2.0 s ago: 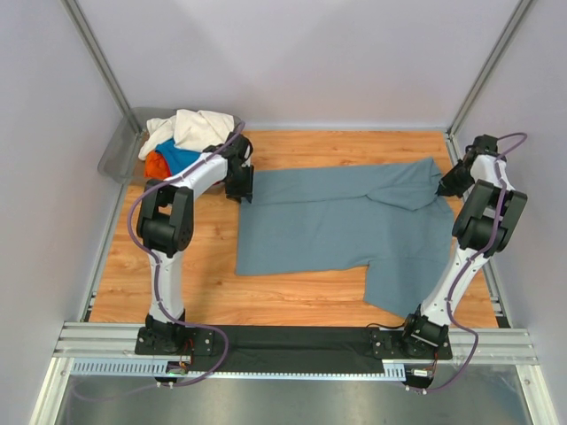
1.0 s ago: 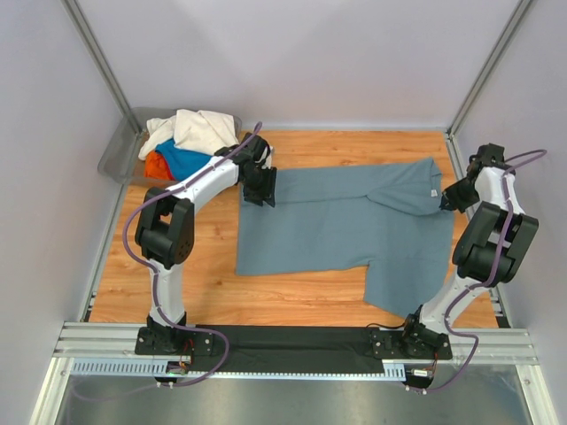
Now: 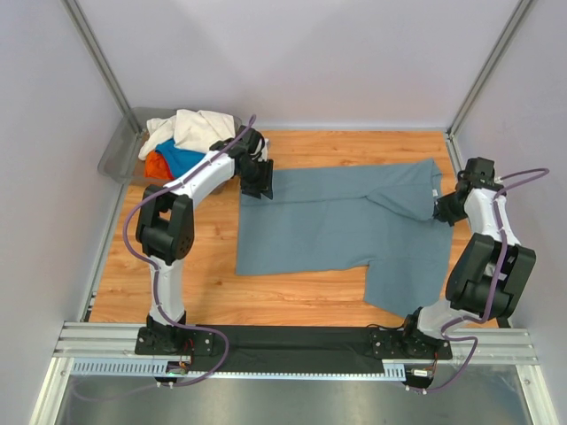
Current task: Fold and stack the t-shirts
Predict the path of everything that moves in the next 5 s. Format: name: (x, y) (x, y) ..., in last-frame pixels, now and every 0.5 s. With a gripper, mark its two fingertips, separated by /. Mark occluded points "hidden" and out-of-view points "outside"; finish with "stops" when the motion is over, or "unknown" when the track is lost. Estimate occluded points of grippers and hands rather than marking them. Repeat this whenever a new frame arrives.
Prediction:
robot's left gripper: (262, 198)/(272, 197) (261, 198)/(271, 197) (260, 197)/(271, 197) (265, 207)/(276, 207) (275, 208)/(285, 209) (272, 205)/(283, 206) (273, 205)/(283, 206) (275, 209)/(284, 210) stops
robot's right gripper: (436, 217)/(436, 217) (429, 232)/(429, 232) (431, 222)/(431, 222) (426, 182)/(436, 197) (410, 214)/(418, 222) (410, 213)/(413, 216) (409, 198)/(409, 198) (403, 169)/(403, 185) (406, 182)/(412, 188) (399, 186)/(407, 191) (397, 194)/(397, 194)

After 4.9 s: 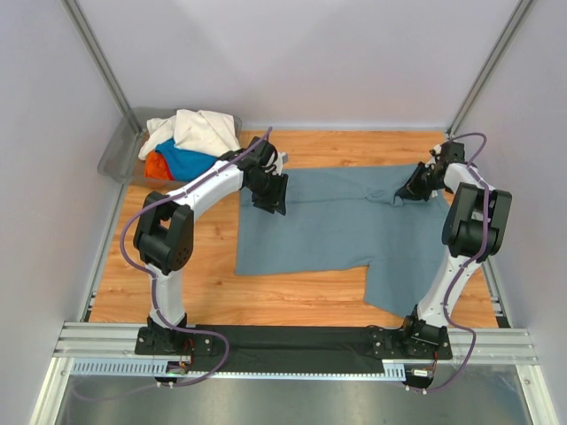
robot's left gripper: (276, 212)/(285, 214) (273, 214)/(283, 215) (272, 214)/(281, 215) (293, 214)/(300, 215) (304, 217)/(310, 218) (351, 224)/(361, 227) (363, 222)/(374, 221) (377, 220)/(384, 219) (378, 224)/(385, 222) (381, 223)/(382, 223) (380, 224)/(380, 224)
robot's right gripper: (397, 195)/(398, 196) (398, 200)/(398, 200) (396, 211)/(397, 223) (428, 188)/(438, 198) (427, 207)/(437, 216) (428, 211)/(436, 218) (427, 219)/(434, 226) (431, 218)/(438, 225) (430, 216)/(436, 223) (430, 215)/(434, 219) (433, 215)/(433, 215)

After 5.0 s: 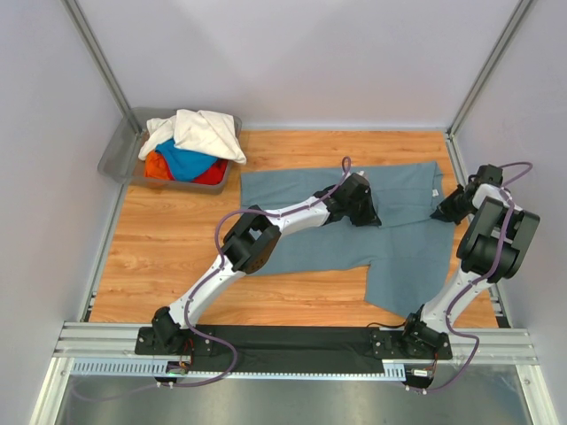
robot's left gripper: (380, 224)/(380, 224) (376, 224)/(376, 224) (372, 221)/(372, 221) (362, 225)/(370, 224) (318, 185)/(330, 187) (277, 200)/(289, 201) (273, 189)/(290, 190) (244, 225)/(254, 225) (223, 264)/(240, 257) (229, 270)/(241, 264) (238, 261)/(243, 258)
robot's right gripper: (433, 216)/(433, 216) (433, 222)/(433, 222) (429, 233)/(429, 233) (431, 240)/(432, 242) (421, 183)/(436, 199) (402, 180)/(418, 193) (404, 168)/(424, 180) (415, 197)/(438, 216) (407, 224)/(432, 245) (423, 246)/(445, 269) (426, 258)/(445, 280)

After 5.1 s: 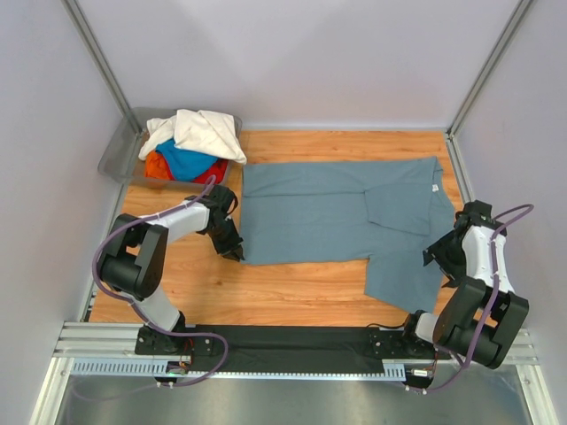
grey-blue t-shirt: (359, 222) (359, 222) (359, 222) (359, 223) (357, 212) (353, 203) stops
robot's left gripper: (241, 259)/(243, 259) (242, 259)/(242, 259) (241, 257)/(241, 257) (237, 258)/(237, 258) (240, 226)/(240, 226) (242, 206)/(242, 206) (242, 205)/(242, 205) (234, 204)/(248, 199) (263, 203)/(268, 203) (271, 212)/(273, 211) (268, 215)/(268, 215)
robot's right gripper: (427, 266)/(444, 285) (431, 271)/(446, 290) (434, 275)/(434, 276) (438, 282)/(438, 282) (448, 229)/(448, 229) (439, 204)/(439, 204) (438, 194)/(438, 194) (435, 181)/(443, 190) (375, 192)/(382, 196) (360, 213)/(360, 213) (363, 220)/(363, 220)

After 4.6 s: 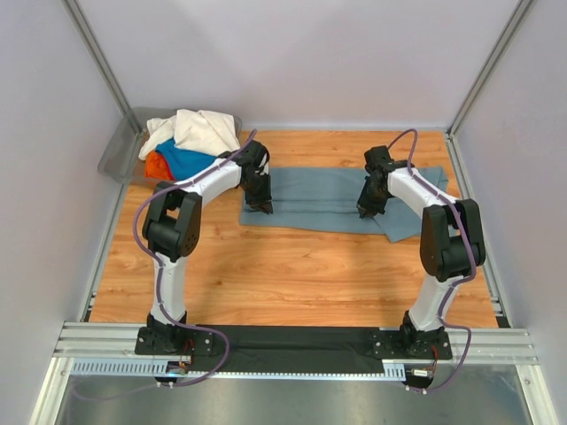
robot's left gripper: (270, 213)/(272, 212) (267, 215)/(267, 215) (262, 214)/(262, 214) (271, 209)/(275, 209) (312, 218)/(317, 218) (307, 222)/(312, 221) (306, 222)/(311, 222) (304, 221)/(309, 220) (299, 221)/(304, 221) (295, 220)/(300, 220) (292, 219)/(297, 219)
robot's right gripper: (362, 217)/(362, 217) (363, 216)/(363, 216) (362, 200)/(362, 200) (369, 188)/(387, 196) (394, 236)/(405, 256) (392, 228)/(395, 238) (395, 225)/(395, 226) (394, 217)/(395, 219) (393, 221)/(393, 221) (396, 216)/(396, 216) (395, 196)/(395, 196)

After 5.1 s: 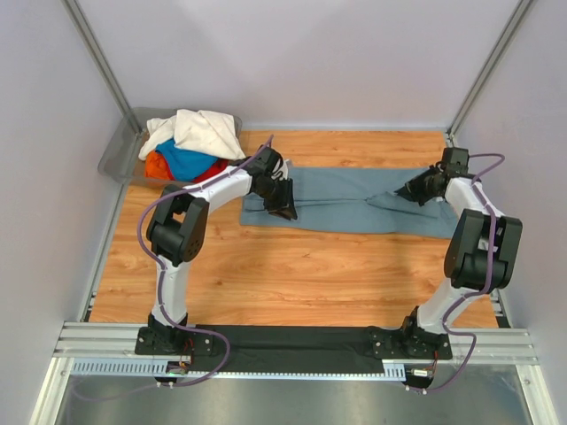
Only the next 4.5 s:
robot's left gripper: (292, 219)/(296, 218) (292, 218)/(296, 217) (293, 217)/(298, 216) (307, 204)/(313, 203) (317, 198)/(322, 197) (317, 199)/(322, 197) (324, 185)/(331, 183) (340, 183)/(349, 181) (353, 174)/(362, 171) (357, 178)/(364, 176)
robot's right gripper: (396, 192)/(396, 192) (394, 174)/(394, 174) (381, 171)/(391, 183) (429, 168)/(443, 185) (423, 180)/(430, 193) (422, 184)/(424, 187) (422, 163)/(423, 164) (425, 167)/(425, 167) (422, 178)/(422, 178) (427, 179)/(427, 179)

